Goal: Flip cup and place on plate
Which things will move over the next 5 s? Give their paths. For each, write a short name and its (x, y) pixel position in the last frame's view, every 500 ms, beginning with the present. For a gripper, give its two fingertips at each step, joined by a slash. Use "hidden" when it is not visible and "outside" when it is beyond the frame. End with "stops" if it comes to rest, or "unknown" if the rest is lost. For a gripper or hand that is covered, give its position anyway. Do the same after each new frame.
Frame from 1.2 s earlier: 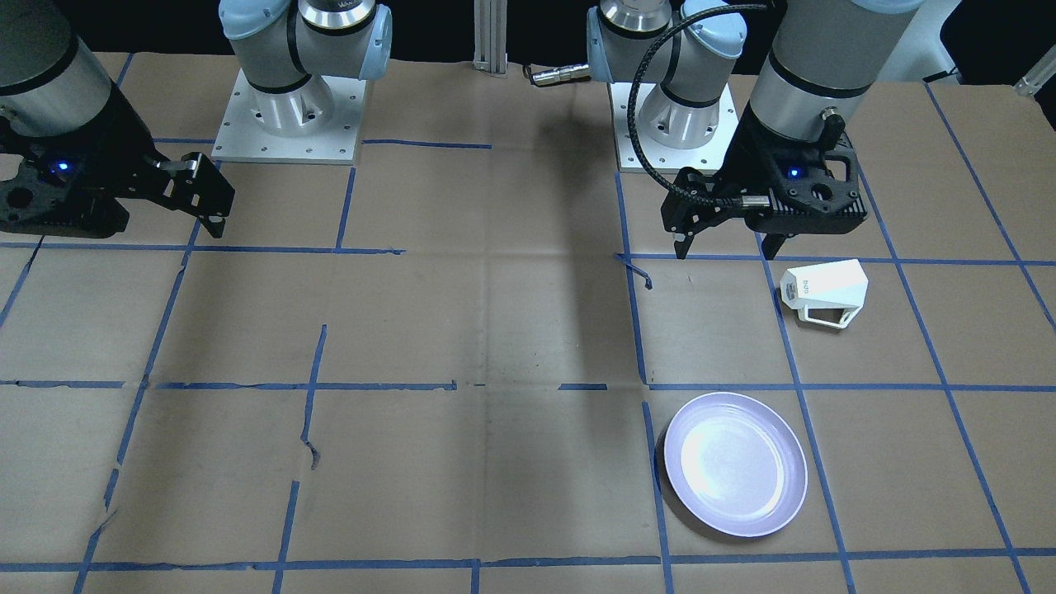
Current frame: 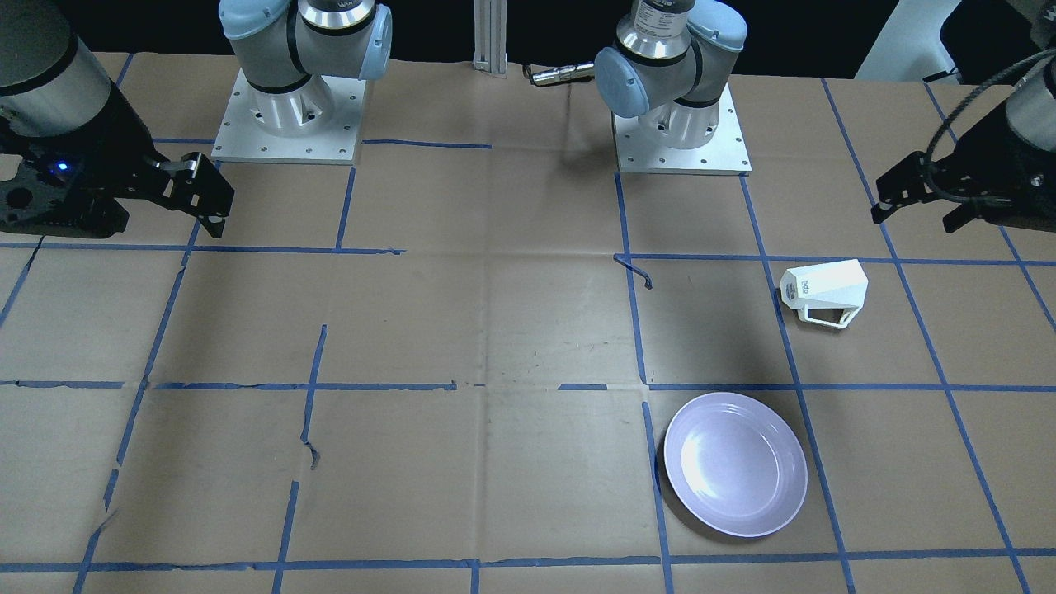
white faceted cup: (825, 292) (825, 292) (825, 292) (825, 292) (825, 292) (825, 292) (843, 297) (861, 301) (867, 315) (815, 373) (764, 431)
robot's left gripper: (932, 229)/(865, 222) (962, 243)/(914, 233) (943, 279)/(918, 264) (894, 292)/(885, 266) (846, 281)/(848, 251) (835, 275)/(836, 255) (848, 268)/(848, 267) (879, 258)/(878, 256) (853, 290)/(851, 288) (788, 360)/(786, 359) (741, 410)/(739, 409)

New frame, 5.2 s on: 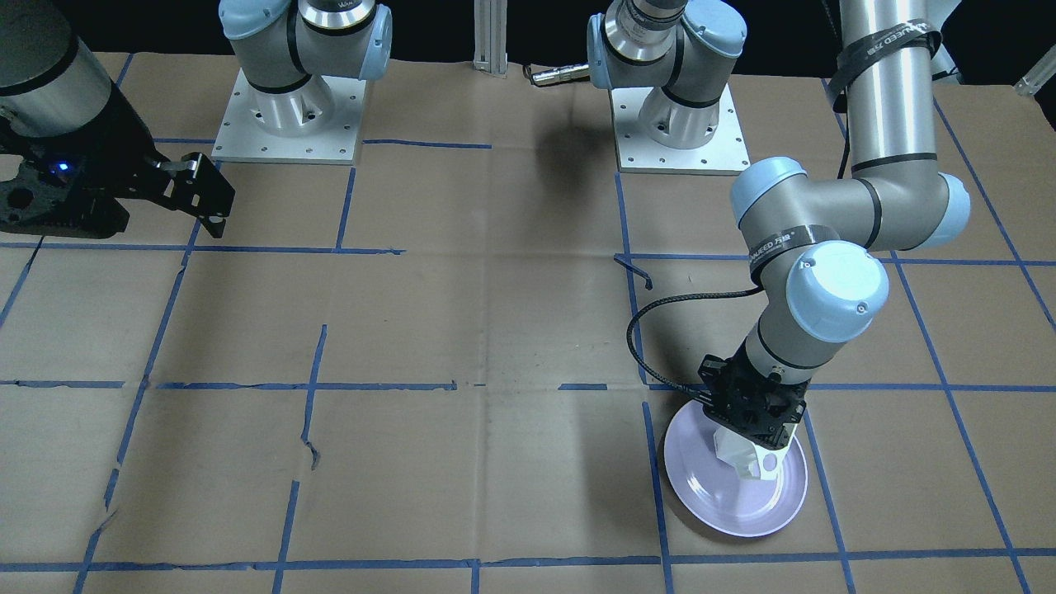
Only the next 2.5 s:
robot's left gripper: (734, 413)/(731, 412) (725, 413)/(721, 411) (751, 413)/(708, 391) (780, 338)/(710, 314) (768, 242)/(693, 231) (768, 210)/(689, 204)

